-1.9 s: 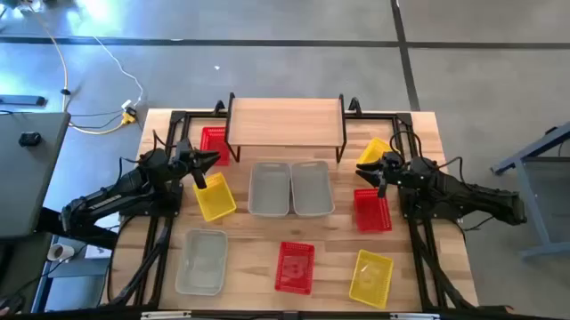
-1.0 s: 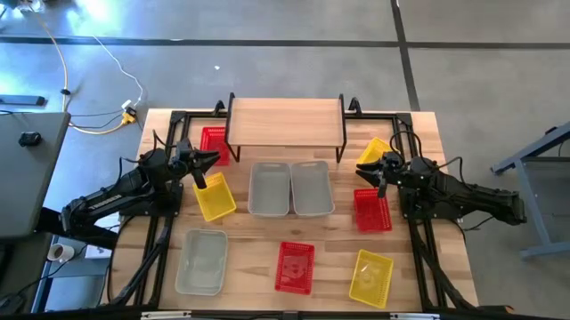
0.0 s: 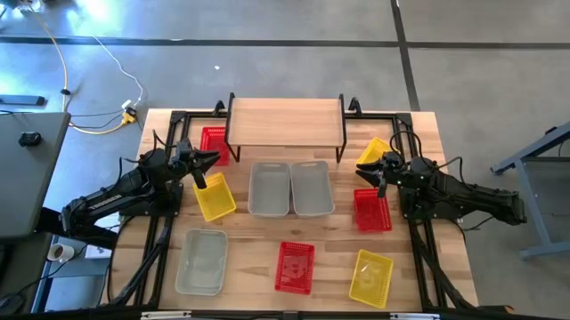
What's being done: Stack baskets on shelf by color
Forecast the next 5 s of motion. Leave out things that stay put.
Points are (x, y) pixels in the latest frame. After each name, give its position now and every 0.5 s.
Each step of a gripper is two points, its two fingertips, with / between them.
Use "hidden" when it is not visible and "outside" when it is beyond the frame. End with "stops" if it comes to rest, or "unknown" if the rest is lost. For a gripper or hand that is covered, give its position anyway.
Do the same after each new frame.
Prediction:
robot's left gripper: (219, 154)/(221, 157) (219, 154)/(221, 157) (219, 154)/(221, 157) (220, 154)/(221, 157) (217, 151)/(220, 156) (220, 150)/(219, 156) (231, 148)/(231, 156) (244, 152)/(244, 163) (262, 182)/(260, 193) (266, 201)/(263, 211) (266, 209)/(263, 219)

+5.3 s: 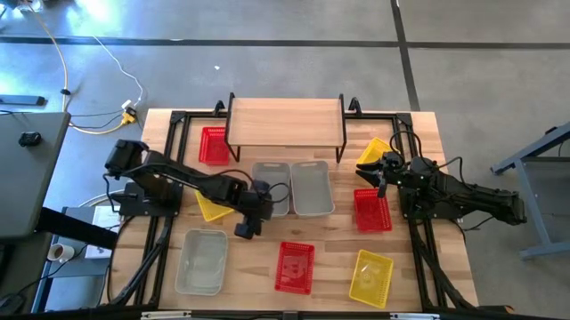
gray plastic basket: (269, 188) (267, 186) (266, 183) (264, 170) (261, 137) (251, 101) (248, 105) stops
robot's left gripper: (265, 211)/(262, 220) (263, 213)/(261, 217) (256, 214)/(256, 215) (256, 203)/(256, 203) (257, 167)/(257, 167) (247, 135)/(247, 135) (244, 139)/(244, 139) (243, 139)/(243, 139) (242, 138)/(242, 138) (244, 135)/(244, 137) (244, 131)/(244, 135)

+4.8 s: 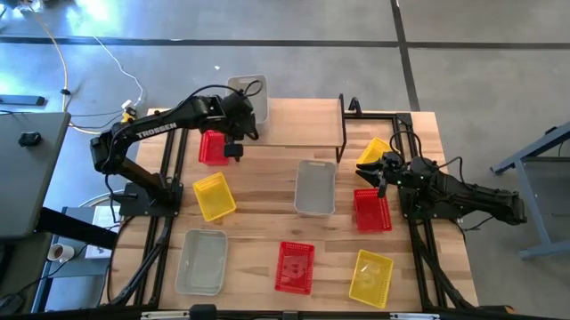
robot's left gripper: (244, 129)/(244, 132) (243, 133)/(243, 136) (243, 135)/(243, 138) (244, 133)/(243, 141) (244, 131)/(243, 141) (243, 123)/(243, 133) (246, 126)/(247, 137) (256, 152)/(257, 162) (252, 159)/(253, 169) stops
robot's right gripper: (355, 171)/(356, 167) (355, 171)/(356, 167) (355, 171)/(356, 167) (355, 171)/(356, 167) (355, 171)/(356, 167) (355, 171)/(356, 167) (355, 171)/(356, 167) (355, 171)/(356, 167) (357, 164)/(357, 164) (363, 152)/(362, 152) (369, 149)/(371, 148)

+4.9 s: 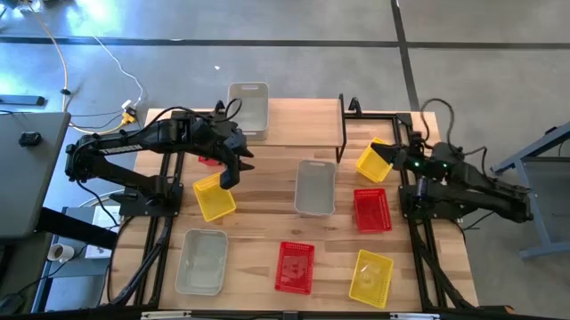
yellow plastic basket: (376, 159) (376, 159) (376, 159) (376, 159) (376, 159) (378, 161) (383, 161) (379, 150) (376, 115) (349, 82) (326, 102)
robot's left gripper: (254, 157)/(254, 167) (252, 150)/(253, 160) (253, 150)/(253, 160) (252, 149)/(253, 160) (252, 149)/(253, 159) (253, 149)/(254, 159) (253, 149)/(254, 159) (251, 145)/(253, 155) (251, 145)/(254, 154) (244, 149)/(249, 157) (231, 158)/(236, 166)
robot's right gripper: (369, 146)/(370, 145) (364, 154)/(367, 152) (358, 168)/(363, 166) (359, 175)/(365, 172) (363, 177)/(369, 173) (367, 180)/(372, 176) (371, 179)/(372, 179) (372, 167)/(372, 167) (370, 137)/(370, 137) (349, 104)/(349, 104) (331, 124)/(331, 124)

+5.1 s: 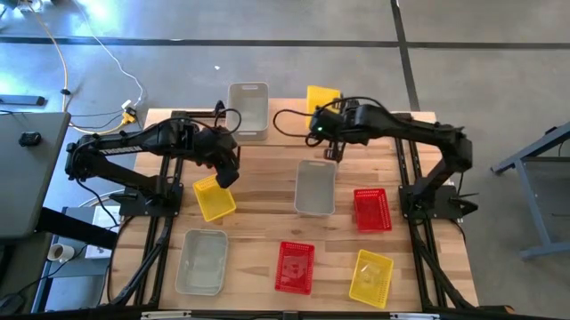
yellow plastic basket: (322, 108) (323, 113) (323, 117) stops
robot's left gripper: (231, 158)/(236, 166) (231, 158)/(236, 166) (231, 158)/(235, 166) (231, 157)/(235, 166) (231, 156)/(235, 164) (222, 148)/(226, 158) (202, 145)/(207, 154) (191, 135)/(198, 142) (189, 135)/(197, 140) (197, 152)/(202, 160) (204, 158)/(207, 167)
robot's right gripper: (328, 130)/(328, 130) (331, 136)/(331, 136) (331, 139)/(331, 139) (329, 140)/(330, 136) (327, 138)/(328, 134) (326, 138)/(327, 134) (322, 140)/(324, 136) (321, 141)/(324, 138) (326, 135)/(327, 131) (330, 126)/(332, 122) (331, 126)/(332, 122)

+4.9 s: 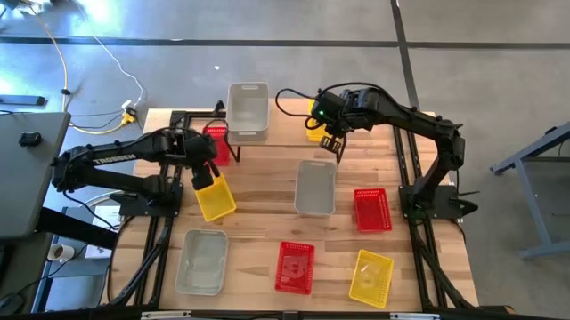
red plastic basket: (215, 146) (215, 146) (215, 146) (214, 146) (213, 147) (212, 147) (210, 149) (205, 146) (199, 134) (199, 113) (204, 93)
robot's left gripper: (205, 157)/(208, 167) (210, 158)/(212, 168) (211, 159)/(212, 168) (213, 161)/(214, 170) (213, 165)/(213, 170) (213, 167)/(213, 167) (211, 166)/(211, 166) (204, 160)/(204, 160) (198, 151)/(198, 151) (196, 134)/(196, 134) (202, 114)/(202, 114)
robot's right gripper: (331, 126)/(332, 122) (329, 125)/(331, 121) (329, 125)/(330, 121) (329, 125)/(330, 121) (329, 125)/(330, 121) (329, 125)/(331, 121) (328, 125)/(331, 121) (328, 125)/(331, 121) (328, 125)/(331, 122) (336, 125)/(339, 122) (340, 123)/(344, 121)

